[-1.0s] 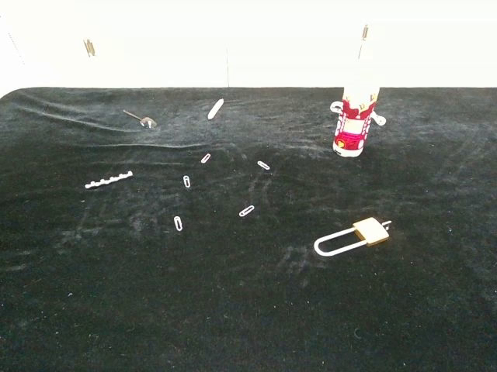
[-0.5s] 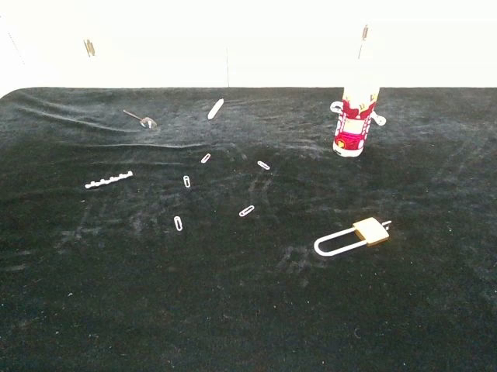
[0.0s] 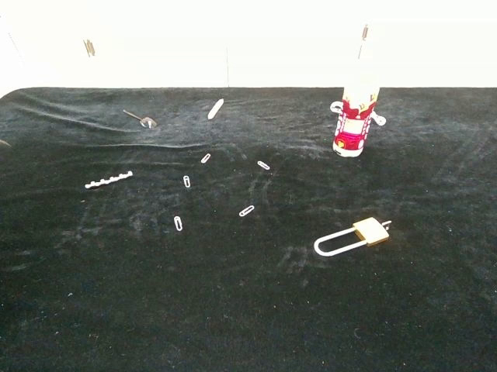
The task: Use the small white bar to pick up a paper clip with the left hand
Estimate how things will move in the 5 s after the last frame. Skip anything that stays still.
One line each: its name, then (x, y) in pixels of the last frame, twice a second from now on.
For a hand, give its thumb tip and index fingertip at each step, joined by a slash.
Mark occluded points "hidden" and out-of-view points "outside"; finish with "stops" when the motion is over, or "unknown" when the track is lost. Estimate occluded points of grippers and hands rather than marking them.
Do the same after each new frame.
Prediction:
small white bar: (109, 180) (109, 180) (109, 180) (109, 180) (106, 184) (104, 185) (130, 203) (159, 224) (157, 218) (154, 225) (135, 200)
paper clip: (178, 223) (178, 223) (178, 223) (178, 223) (178, 223) (178, 223) (178, 223) (178, 223) (177, 224) (178, 228) (162, 193)
left robot hand: (0, 186)/(11, 146) (107, 199)/(109, 178) (119, 182)/(120, 161) (119, 183)/(121, 167) (116, 187)/(109, 179) (115, 188)/(103, 183) (140, 208)/(128, 200) (169, 230)/(157, 221) (165, 225)/(155, 216) (160, 231)/(152, 222) (143, 206)/(134, 196)

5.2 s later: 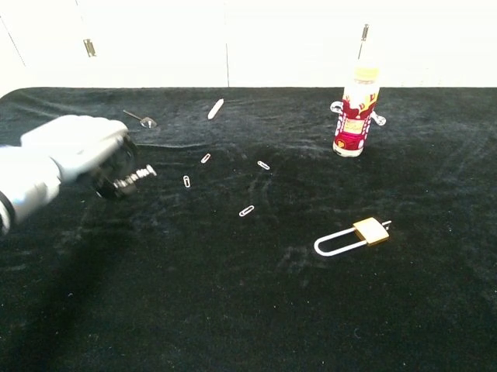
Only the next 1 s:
small white bar: (125, 182) (93, 156) (92, 179)
paper clip: (152, 171) (120, 145) (115, 174)
left robot hand: (134, 188)/(124, 177) (105, 161)/(93, 152) (89, 170)/(95, 121)

